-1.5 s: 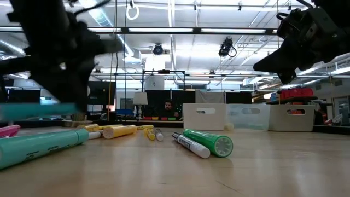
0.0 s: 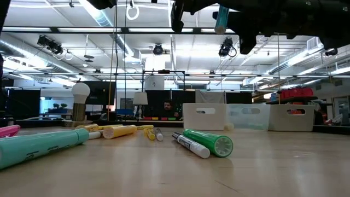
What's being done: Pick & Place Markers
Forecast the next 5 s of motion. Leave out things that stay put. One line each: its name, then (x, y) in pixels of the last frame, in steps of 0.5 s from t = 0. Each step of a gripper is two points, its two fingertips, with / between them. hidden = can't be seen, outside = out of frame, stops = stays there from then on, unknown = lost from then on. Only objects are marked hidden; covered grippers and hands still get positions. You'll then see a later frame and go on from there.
teal marker: (223, 15) (227, 44) (232, 72) (236, 97) (238, 107) (239, 116) (241, 124) stops
robot's left gripper: outside (223, 8)/outside (217, 27)/(228, 15) (217, 27)/(228, 15) (217, 27)/(229, 14) (217, 27)/(229, 14) (217, 27)/(229, 14) (199, 19)/(210, 8) (142, 56)/(154, 51) (124, 121)/(138, 122) (126, 124)/(135, 124)
robot's right gripper: (217, 4)/(213, 16) (226, 36)/(226, 39) (235, 59)/(236, 60) (234, 104)/(236, 105) (234, 119)/(236, 120) (228, 117)/(235, 120) (230, 76)/(235, 80) (250, 42)/(247, 48) (275, 68)/(271, 74) (269, 56)/(265, 62) (267, 54)/(264, 61)

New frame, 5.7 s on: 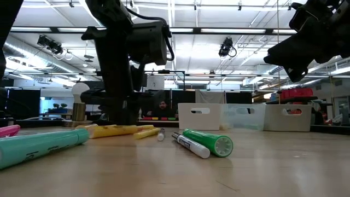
thin pink marker: hidden (131, 123) (180, 82) (199, 94) (200, 102) (202, 103) (199, 111) hidden hidden hidden hidden
robot's left gripper: (124, 132)/(132, 133) (133, 124)/(135, 125) (198, 68)/(200, 67) (203, 89)/(205, 89) (201, 101)/(203, 100) (202, 102)/(204, 102) (201, 111)/(203, 110) (200, 115)/(206, 115) (203, 94)/(209, 93) (168, 58)/(171, 60) (132, 58)/(134, 59)
robot's right gripper: (267, 54)/(264, 61) (267, 54)/(264, 61) (263, 58)/(261, 64) (262, 62)/(260, 67) stops

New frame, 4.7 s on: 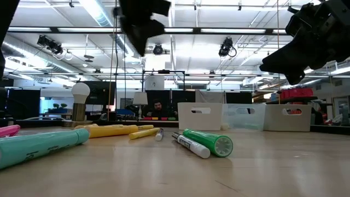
thin yellow marker: (144, 134) (144, 134) (144, 134) (144, 134) (144, 134) (144, 134) (144, 134) (140, 133) (135, 131) (170, 72) (194, 36)
thick yellow highlighter: (111, 131) (111, 131) (111, 131) (111, 131) (111, 131) (111, 131) (116, 132) (121, 131) (100, 131) stops
thick yellow highlighter: (86, 129) (86, 129) (86, 129) (86, 129) (86, 129) (86, 129) (86, 129) (79, 129) (78, 129) (83, 129) (84, 129)
white marker: hidden hidden hidden hidden hidden hidden (96, 134) (88, 133) (86, 133) (90, 133) (89, 134)
robot's left gripper: (140, 54)/(143, 56) (139, 57)/(142, 58) (121, 64)/(130, 68) (108, 93)/(122, 95) (111, 103)/(125, 101) (130, 96)/(145, 91) (141, 127)/(156, 123) (141, 133)/(152, 131) (145, 132)/(148, 131) (173, 75)/(175, 74) (213, 2)/outside
robot's right gripper: (262, 64)/(260, 69) (262, 63)/(260, 69) (269, 33)/(264, 41) outside outside outside outside outside outside (257, 19)/(256, 20) (230, 23)/(227, 34)

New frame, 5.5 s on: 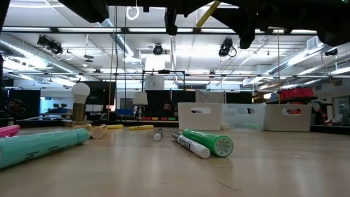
thin yellow marker: (211, 11) (220, 24) (256, 39) (269, 91) (270, 108) (269, 109) (269, 109) hidden hidden hidden hidden
robot's left gripper: outside (222, 1)/outside (219, 18)/(228, 2) (219, 17)/(228, 2) (219, 18)/(228, 3) (219, 18)/(228, 3) (219, 18)/(228, 2) (219, 18)/(228, 2) (217, 13)/outside (179, 12)/(189, 1) (152, 46)/(162, 38)
robot's right gripper: outside/(208, 13) (212, 20)/(212, 22) (253, 38)/(253, 38) (266, 93)/(267, 93) (268, 112)/(269, 112) (268, 114)/(269, 114) (267, 114)/(269, 114) (267, 106)/(270, 106) (255, 52)/(255, 52) (255, 47)/(255, 47) (264, 54)/(264, 55)

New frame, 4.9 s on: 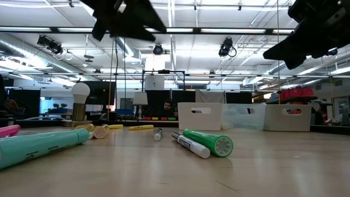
thick yellow highlighter: (85, 129) (85, 129) (85, 129) (85, 129) (83, 129) (76, 129) (63, 129) (71, 117) (152, 66) (202, 29) (209, 23)
robot's left gripper: (156, 38)/(166, 30) (110, 89)/(122, 84) (77, 94)/(91, 91) (75, 116)/(97, 112) (77, 123)/(93, 122) (67, 128)/(83, 128) (63, 132)/(78, 132) (75, 126)/(80, 126) (166, 64)/(170, 61) (217, 14)/(221, 8) (219, 11)/(223, 4)
robot's right gripper: (264, 56)/(263, 57) (263, 51)/(260, 56) (261, 61)/(257, 70) (259, 64)/(255, 72) (257, 64)/(254, 71) (257, 64)/(254, 71) (257, 64)/(254, 71) (256, 65)/(253, 70) (249, 55)/(245, 63) (222, 26)/(216, 43) (203, 16)/(201, 25)

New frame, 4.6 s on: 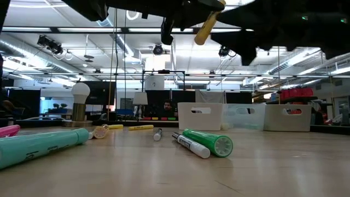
thick yellow highlighter: (101, 131) (101, 131) (101, 131) (101, 131) (101, 131) (101, 131) (101, 131) (101, 131) (101, 131) (101, 131) (113, 131)
thick yellow highlighter: (209, 22) (208, 24) (218, 57) (228, 90) (234, 116) (234, 123) stops
robot's left gripper: (219, 13)/(222, 8) (219, 11)/(223, 4) (214, 27)/(224, 14) (212, 37)/(222, 26) (212, 37)/(222, 26) (212, 37)/(222, 25) (188, 32)/(198, 23) (107, 64)/(116, 58) (55, 96)/(70, 93) (80, 125)/(97, 120) (83, 134)/(99, 131)
robot's right gripper: (215, 21)/(210, 38) (202, 19)/(201, 25) (225, 58)/(226, 59) (230, 96)/(231, 96) (231, 120)/(234, 121) (232, 120)/(237, 121) (225, 67)/(228, 70) (251, 48)/(248, 52) (260, 56)/(257, 61) (259, 63)/(253, 70) (258, 62)/(252, 69)

